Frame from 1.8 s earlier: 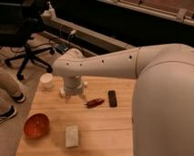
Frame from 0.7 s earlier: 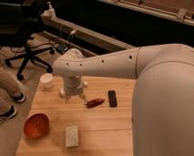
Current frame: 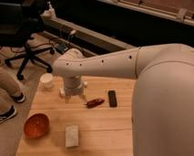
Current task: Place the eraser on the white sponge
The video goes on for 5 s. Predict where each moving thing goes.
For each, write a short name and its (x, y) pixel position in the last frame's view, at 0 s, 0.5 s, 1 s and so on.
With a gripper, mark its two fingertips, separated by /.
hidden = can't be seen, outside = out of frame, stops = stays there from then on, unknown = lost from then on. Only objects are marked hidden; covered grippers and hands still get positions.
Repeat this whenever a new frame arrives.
robot's right gripper: (68, 102)/(87, 100) (68, 102)/(87, 100) (68, 102)/(87, 100) (74, 96)/(92, 94) (84, 90)/(102, 87) (97, 87)/(113, 84) (99, 87)/(115, 84) (100, 89)/(115, 87) (102, 93)/(117, 91) (104, 93)/(119, 92) (106, 94)/(121, 93)

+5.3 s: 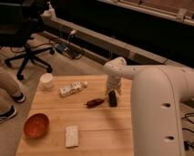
black rectangular eraser: (112, 99) (112, 99) (112, 99) (111, 97) (105, 97) (93, 107) (82, 117) (79, 123) (78, 127) (77, 130) (77, 131)
robot's right gripper: (106, 94)/(120, 94) (105, 96)/(120, 95) (109, 98)/(115, 97) (111, 95)/(113, 95) (106, 89)/(108, 89) (92, 98)/(94, 97) (77, 113)/(79, 111) (73, 120)/(75, 119) (73, 124)/(74, 122) (71, 127)/(73, 125) (71, 131)/(74, 126)

